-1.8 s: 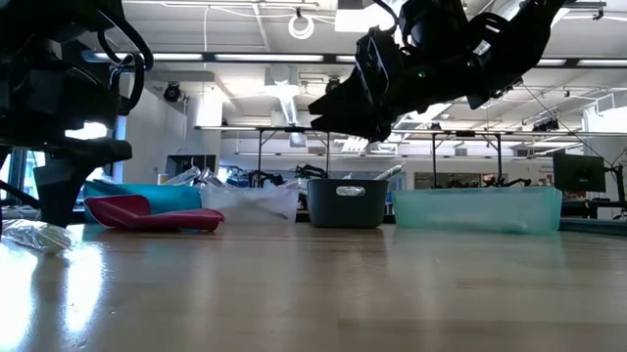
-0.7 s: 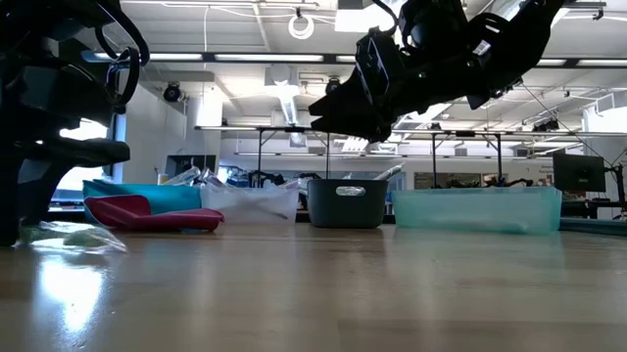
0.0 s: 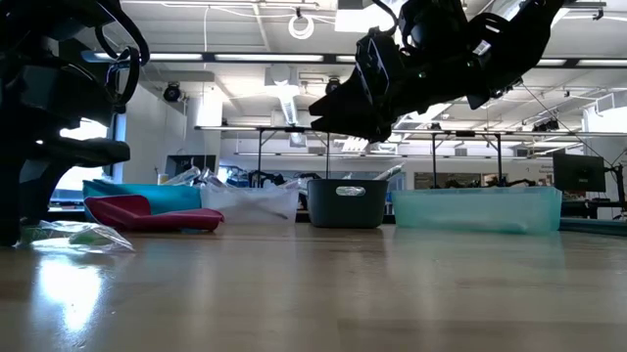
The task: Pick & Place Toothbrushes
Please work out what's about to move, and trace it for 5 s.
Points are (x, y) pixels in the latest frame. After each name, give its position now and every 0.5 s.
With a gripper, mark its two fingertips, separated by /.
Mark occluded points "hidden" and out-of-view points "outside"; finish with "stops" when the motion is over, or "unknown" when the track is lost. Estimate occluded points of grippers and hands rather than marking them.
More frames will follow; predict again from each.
green toothbrush in clear wrapper: (50, 237) (52, 237) (59, 220) (82, 171) (140, 85) (158, 56) (167, 43) (186, 42) (229, 52) (265, 49) (271, 50)
robot's left gripper: (19, 252)/(10, 253) (20, 251)/(12, 252) (21, 247)/(13, 248) (71, 184)/(65, 184) (143, 98)/(140, 98) (167, 38)/(167, 37) (178, 26)/(179, 25) (185, 42)/(186, 42) (239, 56)/(240, 56) (275, 57)/(275, 56) (277, 55)/(277, 54)
robot's right gripper: (311, 110)/(313, 125) (311, 110)/(313, 125) (311, 110)/(313, 125) (313, 100)/(315, 115) (353, 46)/(351, 66) (363, 33)/(360, 52) (359, 50)/(361, 61) (354, 21)/(355, 35) (353, 9)/(355, 26) (334, 6)/(338, 24) (306, 15)/(311, 33)

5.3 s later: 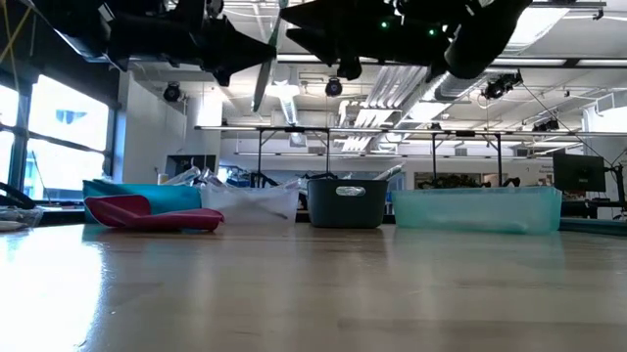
green toothbrush in clear wrapper: (271, 50) (270, 47) (273, 47) (275, 49) (275, 50) (276, 52) (276, 54) (276, 54) (276, 54) (292, 61) (313, 81)
robot's left gripper: (277, 55)/(277, 54) (277, 52)/(276, 51) (278, 48)/(278, 47) (283, 55)/(283, 54) (283, 55)/(283, 54) (283, 56)/(283, 54) (283, 63)/(283, 58) (283, 67)/(283, 56) (283, 67)/(283, 55) (282, 72)/(283, 63) (239, 70)/(242, 63)
robot's right gripper: (285, 12)/(290, 30) (275, 11)/(281, 29) (275, 11)/(281, 30) (274, 20)/(280, 34) (277, 28)/(278, 29) (277, 29)/(277, 30) (277, 30)/(278, 31) (277, 31)/(278, 32) (278, 32)/(279, 34) (287, 42)/(288, 43) (306, 59)/(307, 60)

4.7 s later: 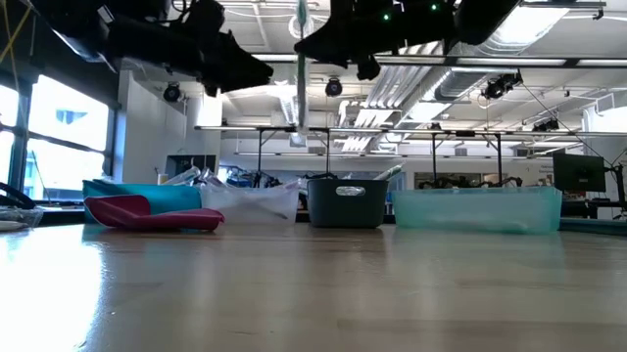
green toothbrush in clear wrapper: (303, 66) (319, 90) (329, 132) (334, 164) (339, 181) (343, 193) stops
robot's left gripper: (271, 81)/(274, 73) (219, 75)/(221, 67) (207, 82)/(208, 73) (207, 83)/(208, 73) (207, 83)/(208, 73) (207, 86)/(207, 76) (207, 87)/(207, 76) (209, 87)/(209, 69) (196, 112)/(203, 101) (153, 157)/(161, 157) (70, 175)/(77, 184)
robot's right gripper: (298, 47)/(298, 48) (313, 70)/(314, 71) (327, 113)/(328, 113) (332, 154)/(333, 155) (340, 156)/(349, 160) (332, 119)/(342, 125) (312, 88)/(315, 97) (309, 85)/(312, 94) (311, 92)/(314, 101) (312, 96)/(315, 104) (314, 101)/(317, 110)

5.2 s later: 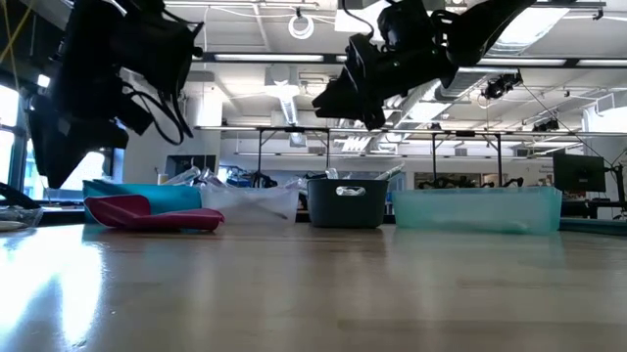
dark toothbrush in clear wrapper: (10, 222) (10, 222) (10, 222) (10, 222) (10, 222) (32, 227) (55, 231) (72, 235) stops
robot's left gripper: (46, 171)/(54, 183) (39, 173)/(45, 183) (35, 182)/(35, 183) outside (9, 195)/(9, 195) outside (21, 230)/(21, 230) (149, 208)/(149, 208) (102, 189)/(102, 189) (122, 189)/(122, 189) (98, 196)/(78, 193)
robot's right gripper: (315, 104)/(318, 113) (317, 110)/(320, 118) (316, 110)/(320, 118) (317, 111)/(320, 118) (317, 112)/(321, 119) (318, 113)/(321, 121) (318, 114)/(322, 121) stops

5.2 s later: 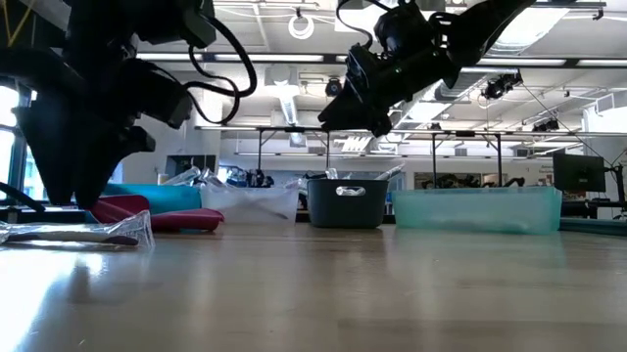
dark toothbrush in clear wrapper: (72, 235) (69, 235) (68, 235) (72, 234) (77, 232) (113, 211) (168, 170) (232, 115) (262, 103) (265, 121) (266, 140)
robot's left gripper: (82, 206)/(59, 203) (78, 227)/(51, 225) (79, 242)/(57, 245) (84, 243)/(78, 244) (87, 243)/(85, 243) (149, 212)/(148, 212) (201, 181)/(200, 180) (267, 105)/(267, 105) (279, 101)/(279, 101) (277, 111)/(278, 111) (288, 144)/(288, 144)
robot's right gripper: (321, 119)/(324, 126) (322, 121)/(326, 129) (322, 121)/(326, 129) (321, 120)/(325, 128) (322, 117)/(325, 126) (334, 92)/(333, 104) (386, 22)/(381, 38) (412, 14)/(408, 29) (424, 32)/(420, 46) (425, 33)/(420, 47) (420, 51)/(418, 62)

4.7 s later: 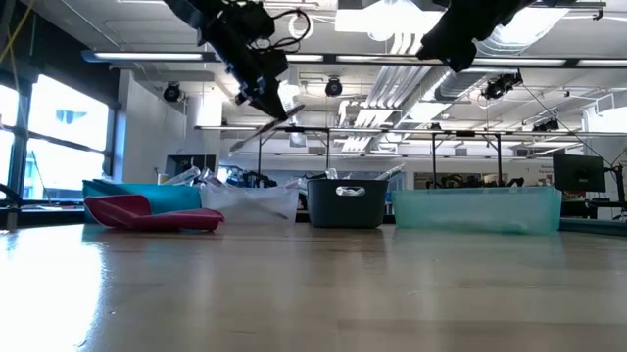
dark toothbrush in clear wrapper: (266, 128) (266, 148) (266, 168) (266, 181) (264, 190) (264, 195) stops
robot's left gripper: (282, 120)/(283, 120) (289, 155)/(290, 155) (282, 171)/(282, 171) (270, 180)/(271, 180) (265, 184)/(271, 185) (267, 181)/(275, 183) (261, 171)/(268, 173) (265, 156)/(274, 156) (272, 148)/(279, 147) (239, 106)/(241, 99) (143, 81)/(138, 64)
robot's right gripper: (421, 44)/(418, 56) (420, 51)/(418, 62) (420, 51)/(418, 62) (420, 51)/(418, 62) (420, 51)/(418, 62) (420, 53)/(418, 63) (416, 57)/(415, 66) (415, 55)/(414, 65) (414, 56)/(414, 65) (414, 56)/(414, 65) (409, 51)/(409, 60)

